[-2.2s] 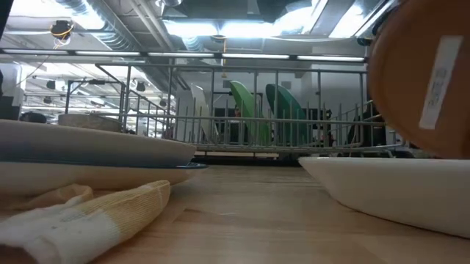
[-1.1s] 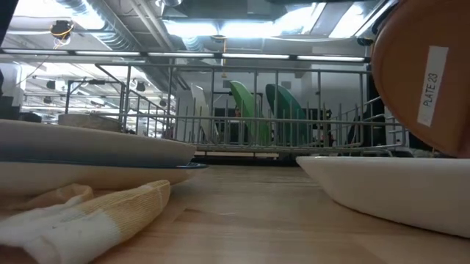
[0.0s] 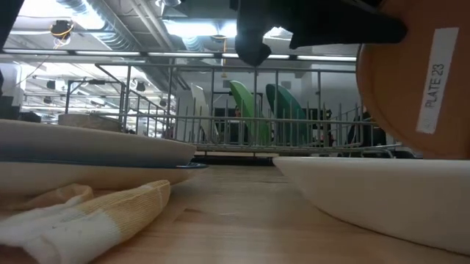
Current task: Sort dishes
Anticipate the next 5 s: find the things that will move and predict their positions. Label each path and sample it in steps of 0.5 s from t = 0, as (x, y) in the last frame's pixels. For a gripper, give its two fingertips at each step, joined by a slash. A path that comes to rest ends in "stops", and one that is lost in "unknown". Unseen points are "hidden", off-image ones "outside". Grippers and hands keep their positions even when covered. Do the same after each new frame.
brown divided plate: (436, 75) (444, 69) (389, 41) (359, 30) (273, 4) (214, 0) (184, 7) (184, 7) (184, 6) (161, 12) (147, 35)
robot's left gripper: (412, 21)/(406, 33) (425, 1)/(425, 6) outside outside outside outside outside (215, 20)/(216, 19) (224, 3)/(225, 2) outside outside

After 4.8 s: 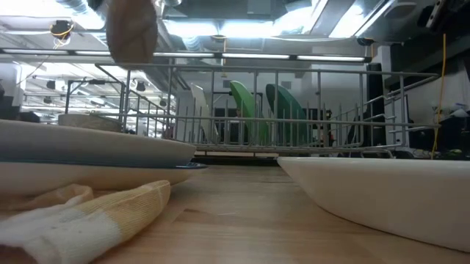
brown divided plate: (132, 26) (168, 48) (175, 70) (179, 92) (181, 100) (180, 100) (180, 101) (179, 101) (171, 100) (168, 92) (165, 101)
grey wire dish rack: (264, 111) (264, 111) (264, 111) (264, 112) (264, 113) (264, 113) (264, 113) (263, 113) (256, 111) stops
robot's left gripper: (155, 3)/(156, 2) (169, 15)/(169, 14) (181, 37)/(181, 35) (190, 65)/(190, 63) (190, 71)/(192, 67) (190, 72)/(192, 67) (189, 74)/(191, 69) (187, 77)/(190, 72) (183, 84)/(192, 71) (171, 71)/(180, 57) (165, 77)/(174, 64)

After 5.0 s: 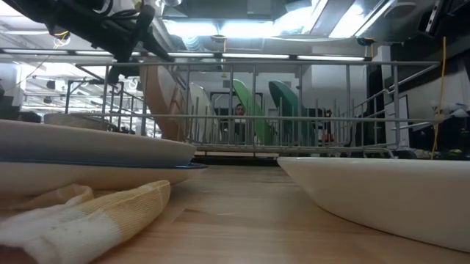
light grey plate: (77, 144) (77, 144) (77, 144) (77, 144) (77, 144) (77, 144) (77, 144) (77, 145) (77, 146) (75, 144) (65, 129)
robot's left gripper: (165, 77)/(174, 64) (149, 68)/(159, 56) outside outside outside outside outside (303, 61)/(219, 94) (306, 144)/(235, 194) (345, 125)/(289, 177) (351, 126)/(270, 188)

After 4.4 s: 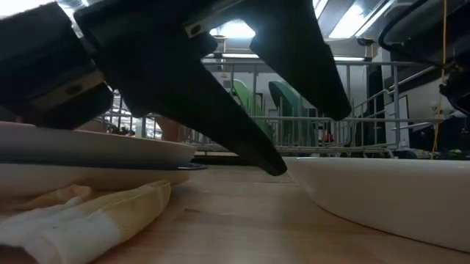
large white deep plate: (405, 195) (404, 197) (402, 198) (402, 192) (411, 155) (420, 117) (433, 85) (445, 62) (446, 41) (437, 43) (428, 46)
light grey plate: (77, 147) (67, 132) (56, 118) (51, 110) (65, 126) (79, 142) (82, 145) stops
pink plate: hidden hidden hidden (51, 96) (65, 115) (79, 134) (82, 138) stops
robot's left gripper: (346, 123)/(289, 176) (349, 124)/(278, 183) (357, 171)/(290, 228) (356, 171)/(312, 212) (349, 153)/(323, 182) (346, 116)/(330, 139) (384, 84)/(368, 113) (417, 55)/(400, 88) (442, 17)/(430, 50) (453, 21)/(443, 42) outside/(468, 10)

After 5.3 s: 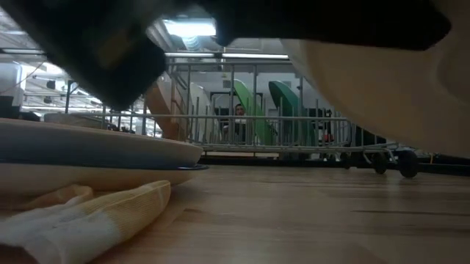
large white deep plate: (422, 48) (410, 40) (411, 19) (434, 5) (408, 11) (334, 33) (322, 55) (318, 65) (315, 67) (317, 80) (321, 92)
robot's left gripper: outside/(464, 12) outside outside outside outside (335, 9)/(339, 4) (324, 32)/(328, 27) (320, 39)/(324, 35) (315, 35)/(319, 31) (317, 51)/(322, 48) (316, 69)/(324, 63)

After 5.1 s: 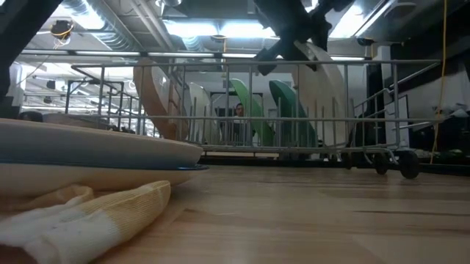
light grey plate: (82, 145) (82, 145) (82, 145) (82, 145) (82, 145) (82, 145) (82, 145) (86, 146) (99, 142) (104, 122) (126, 130)
pink plate: (82, 138) (82, 138) (82, 138) (82, 138) (82, 138) (82, 138) (82, 138) (86, 139) (102, 135) (112, 104) (151, 82)
robot's left gripper: (317, 69)/(325, 63) (313, 73)/(335, 59) (283, 53)/(305, 41) (258, 15)/outside outside (8, 29)/outside outside (11, 157)/outside (36, 147)/(26, 146) (57, 90)/(55, 89) (162, 5)/(162, 5)

